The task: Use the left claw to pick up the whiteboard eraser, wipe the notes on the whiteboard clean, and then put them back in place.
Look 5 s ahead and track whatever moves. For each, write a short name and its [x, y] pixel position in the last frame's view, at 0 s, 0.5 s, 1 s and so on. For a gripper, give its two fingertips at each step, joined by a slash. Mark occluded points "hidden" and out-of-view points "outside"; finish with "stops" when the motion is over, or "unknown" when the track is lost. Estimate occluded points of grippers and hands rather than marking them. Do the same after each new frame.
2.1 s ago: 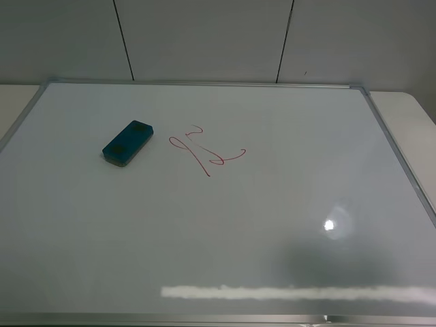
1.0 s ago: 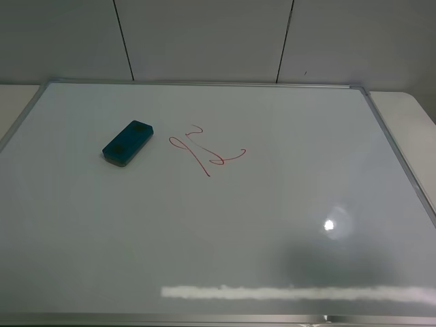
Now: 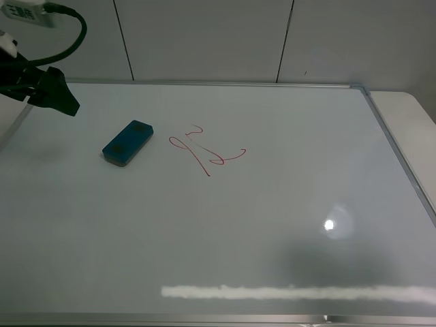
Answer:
teal whiteboard eraser: [128, 143] [128, 143] [128, 143] [128, 143] [128, 143] [128, 143] [128, 143] [127, 143] [126, 143] [125, 141] [128, 133]
black robot gripper: [75, 114]/[40, 102] [118, 127]/[86, 112] [133, 137]/[103, 122] [135, 141]/[105, 127] [140, 151]/[111, 135] [142, 155]/[113, 138] [142, 156]/[113, 139] [141, 156]/[114, 140] [136, 154]/[116, 140] [134, 150]/[117, 138] [137, 142]/[119, 130]

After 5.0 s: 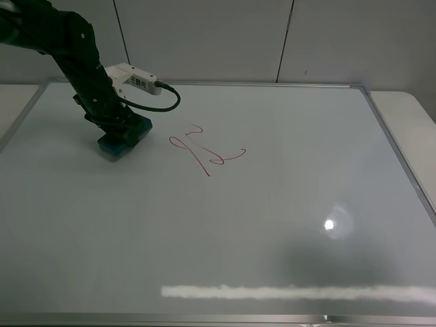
teal whiteboard eraser: [125, 135] [149, 120] [165, 134] [190, 146] [229, 170] [207, 154] [185, 139] [167, 126] [238, 163] [243, 164] [210, 139]
black robot gripper: [135, 144]/[117, 132] [159, 130]/[141, 118] [174, 143]/[157, 131] [198, 154]/[182, 142] [235, 179]/[220, 165] [214, 163]/[198, 150] [192, 147]/[177, 135] [175, 134]/[159, 122] [244, 175]/[229, 160] [249, 176]/[234, 161] [216, 151]/[201, 137]

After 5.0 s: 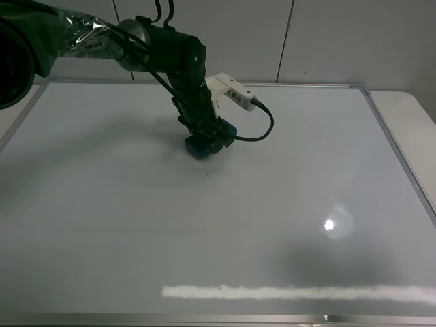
teal whiteboard eraser: [211, 139] [190, 141] [185, 152] [221, 176] [213, 170] [161, 145] [117, 154] [73, 163] [52, 168] [65, 169] [69, 175]
black robot gripper: [217, 151]/[202, 137] [198, 151]/[181, 138] [193, 162]/[177, 149] [229, 188]/[212, 173] [222, 182]/[205, 167] [171, 155]/[153, 143] [130, 164]/[110, 152] [89, 172]/[66, 162] [69, 177]/[44, 168] [81, 178]/[57, 170] [86, 183]/[61, 176]

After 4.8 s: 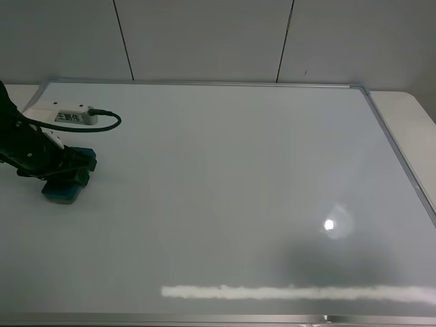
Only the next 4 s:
black robot gripper: [86, 183]/[61, 176] [88, 184]/[62, 176] [97, 182]/[57, 175] [92, 163]/[48, 155] outside outside outside outside outside

